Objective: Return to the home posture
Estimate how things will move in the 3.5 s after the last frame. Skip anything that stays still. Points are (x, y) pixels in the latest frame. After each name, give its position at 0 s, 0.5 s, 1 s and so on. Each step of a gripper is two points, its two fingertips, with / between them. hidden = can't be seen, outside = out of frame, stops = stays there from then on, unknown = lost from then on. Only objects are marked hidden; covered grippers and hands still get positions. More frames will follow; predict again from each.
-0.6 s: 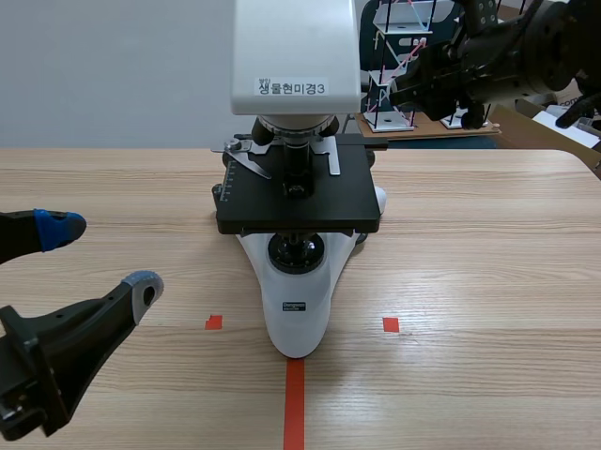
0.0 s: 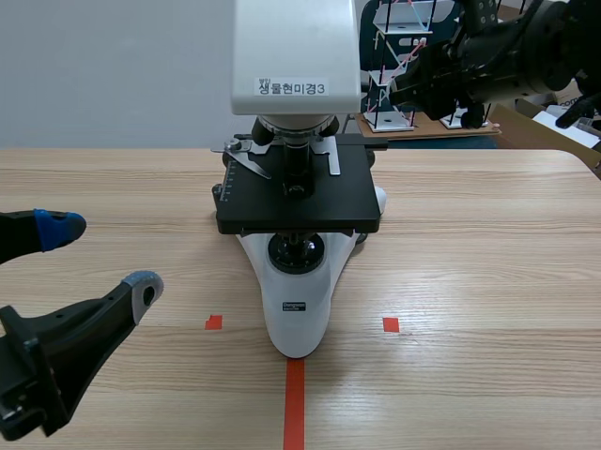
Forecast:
right gripper: (445, 0)/(393, 87) (464, 77)/(400, 156) (483, 153)/(407, 224) (497, 212)/(412, 277) (494, 204)/(409, 270) stops

